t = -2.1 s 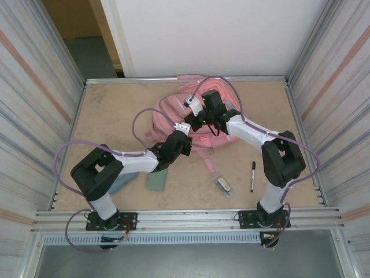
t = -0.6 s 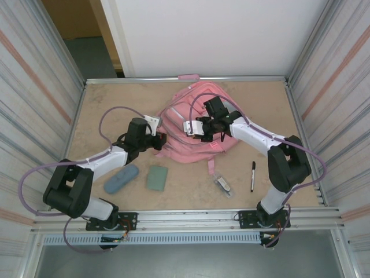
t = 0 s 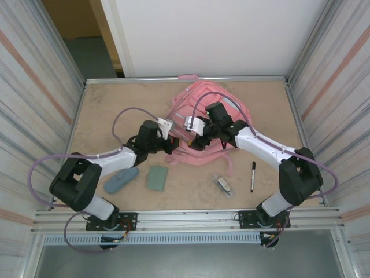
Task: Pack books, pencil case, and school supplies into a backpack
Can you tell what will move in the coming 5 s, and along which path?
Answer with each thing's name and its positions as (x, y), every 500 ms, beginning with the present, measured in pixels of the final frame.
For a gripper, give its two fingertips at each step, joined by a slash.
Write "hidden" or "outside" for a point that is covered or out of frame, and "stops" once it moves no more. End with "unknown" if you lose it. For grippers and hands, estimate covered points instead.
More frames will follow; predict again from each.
pink backpack: (208, 122) (212, 124) (205, 125) (199, 128) (197, 131) (198, 131) (199, 132) stops
robot's left gripper: (181, 139)/(181, 139) (186, 142)/(186, 142) (162, 131)/(163, 131) (163, 139)/(163, 139) (174, 148)/(174, 148) (181, 151)/(181, 151) (158, 135)/(158, 135) (179, 145)/(185, 148) (184, 159)/(189, 161) (182, 156)/(183, 156) (160, 140)/(160, 140)
robot's right gripper: (189, 142)/(193, 126) (192, 147)/(193, 143) (192, 147)/(192, 146) (201, 146)/(201, 142) (188, 158)/(188, 149) (187, 154)/(187, 150) (190, 157)/(190, 156) (192, 155)/(192, 155) (191, 157)/(191, 156) (190, 155)/(191, 154) (189, 158)/(190, 158)

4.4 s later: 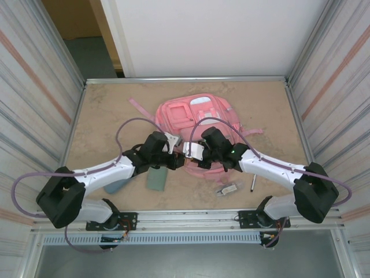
robot's left gripper: (185, 158)/(186, 158) (165, 143)/(165, 143) (164, 142)/(170, 142) (170, 148)/(179, 153) (175, 142)/(184, 148) (179, 145)/(183, 148) (177, 143)/(178, 143) (168, 135)/(169, 135) (163, 125)/(163, 125) (151, 131)/(159, 130) (161, 160)/(170, 158)
robot's right gripper: (191, 156)/(191, 155) (189, 157)/(189, 157) (190, 158)/(190, 157) (190, 157)/(190, 157) (190, 157)/(190, 157) (191, 158)/(191, 157) (190, 158)/(191, 157) (188, 157)/(188, 157) (186, 153)/(186, 153) (192, 149)/(204, 131) (226, 131)/(242, 135)

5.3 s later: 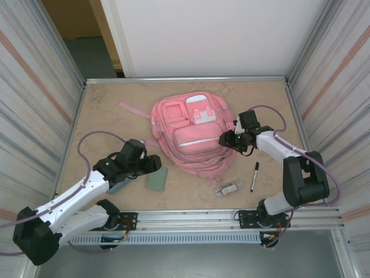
pink backpack: (194, 133) (191, 132) (188, 132) (186, 129) (188, 127) (191, 127) stops
green notebook: (157, 178) (157, 178) (157, 178) (157, 178) (157, 178) (157, 178) (157, 177) (158, 177) (158, 176) (158, 175) (158, 169)
robot's left gripper: (149, 164)/(160, 162) (144, 176)/(155, 173) (146, 180)/(156, 176) (148, 175)/(158, 171) (153, 149)/(162, 145) (149, 153)/(158, 148) (148, 178)/(158, 174) (151, 180)/(161, 175) (152, 181)/(160, 175) (155, 178)/(157, 177) (155, 174)/(157, 173)
robot's right gripper: (220, 142)/(228, 145) (213, 138)/(222, 141) (212, 141)/(213, 141) (208, 119)/(208, 120) (207, 121)/(207, 122) (205, 134)/(208, 136) (191, 154)/(198, 155) (170, 175)/(175, 176) (164, 179)/(167, 179) (164, 178)/(168, 177) (189, 142)/(201, 137)

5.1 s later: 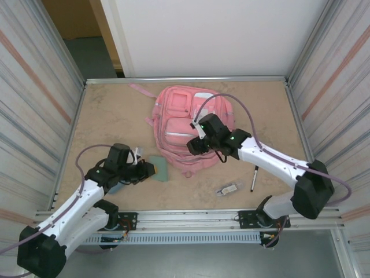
pink backpack: (193, 127) (193, 127) (191, 129) (186, 134) (186, 136) (188, 134) (190, 133) (190, 134) (191, 134) (195, 132) (198, 130)
green notebook: (158, 169) (158, 166) (159, 163) (162, 151) (172, 136) hidden hidden hidden hidden hidden hidden
blue pencil case: (121, 179) (121, 179) (121, 179) (121, 179) (121, 179) (121, 179) (121, 179) (121, 179) (121, 179) (121, 179) (133, 174)
robot's left gripper: (155, 171)/(157, 171) (155, 168)/(157, 167) (155, 168)/(156, 167) (162, 154)/(163, 153) (173, 130)/(174, 129) (189, 117)/(190, 116) (195, 121)/(199, 115) (176, 144)/(183, 137) (127, 164)/(141, 156) (113, 176)/(131, 166) (123, 174)/(139, 164)
robot's right gripper: (190, 144)/(202, 138) (193, 150)/(200, 139) (194, 140)/(194, 140) (187, 122)/(187, 122) (183, 125)/(183, 125) (184, 122)/(184, 122) (189, 119)/(189, 119) (191, 123)/(191, 123) (184, 139)/(184, 139) (188, 150)/(189, 149) (193, 144)/(199, 139)

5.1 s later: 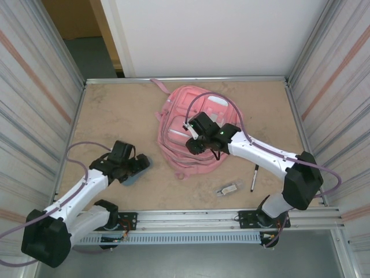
pink backpack: (199, 130) (199, 130) (199, 130) (199, 130) (199, 130) (197, 132) (192, 138) (193, 141) (197, 138) stops
blue pencil case: (137, 171) (154, 177) (154, 177) (158, 176) (153, 177) (150, 169) (159, 155) (173, 141) hidden hidden hidden
robot's left gripper: (130, 173)/(147, 163) (143, 176)/(160, 167) (141, 174)/(162, 171) (152, 177)/(167, 176) (148, 177)/(161, 175) (144, 172)/(156, 168) (157, 155)/(167, 149) (175, 141)/(185, 135) (179, 143)/(189, 134) (147, 153)/(157, 143) (137, 139)/(149, 131)
robot's right gripper: (190, 145)/(197, 140) (175, 156)/(183, 155) (179, 146)/(188, 145) (192, 146)/(202, 142) (193, 154)/(199, 148) (193, 142)/(193, 141) (190, 131)/(190, 131) (188, 132)/(188, 132) (193, 129)/(193, 129) (188, 136)/(188, 136) (190, 151)/(198, 150)

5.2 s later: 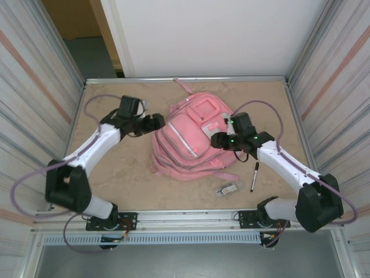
pink backpack: (195, 137) (193, 139) (181, 144) (174, 146) (174, 146) (173, 144) (172, 142) (170, 140) (170, 140) (172, 141) (173, 142)
robot's left gripper: (151, 127)/(164, 122) (164, 133)/(176, 130) (171, 170)/(186, 169) (170, 163)/(185, 161) (139, 145)/(154, 139) (139, 155)/(154, 150) (135, 168)/(146, 161) (140, 160)/(149, 154) (147, 155)/(147, 155) (156, 158)/(156, 158) (159, 160)/(159, 160)
robot's right gripper: (212, 141)/(222, 142) (223, 148)/(229, 151) (203, 121)/(207, 122) (198, 119)/(205, 121) (208, 157)/(212, 158) (206, 137)/(210, 138) (203, 136)/(209, 136) (178, 161)/(185, 159) (180, 158)/(187, 157) (188, 146)/(195, 144) (176, 182)/(178, 171)

